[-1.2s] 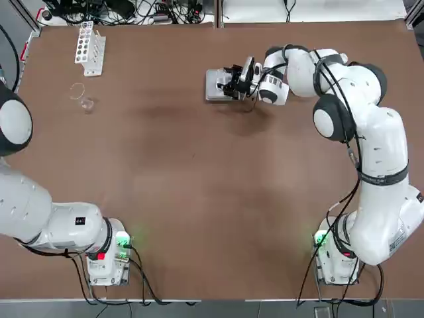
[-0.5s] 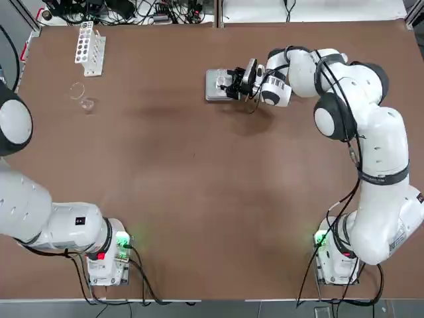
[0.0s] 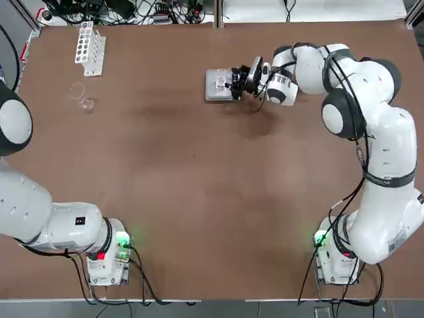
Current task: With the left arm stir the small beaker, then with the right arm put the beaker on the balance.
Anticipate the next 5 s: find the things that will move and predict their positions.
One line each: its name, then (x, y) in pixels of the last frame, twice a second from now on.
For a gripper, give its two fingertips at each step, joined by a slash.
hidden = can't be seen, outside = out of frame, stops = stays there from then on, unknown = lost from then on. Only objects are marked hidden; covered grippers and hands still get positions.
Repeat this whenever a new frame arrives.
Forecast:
right gripper: (231, 70)/(225, 85) (235, 66)/(229, 81) (242, 57)/(234, 71) (248, 49)/(239, 62) (250, 49)/(242, 52) (261, 38)/(247, 41) (274, 31)/(255, 27) (292, 19)/(271, 17) (309, 12)/(286, 9) outside (399, 0)/(380, 5)

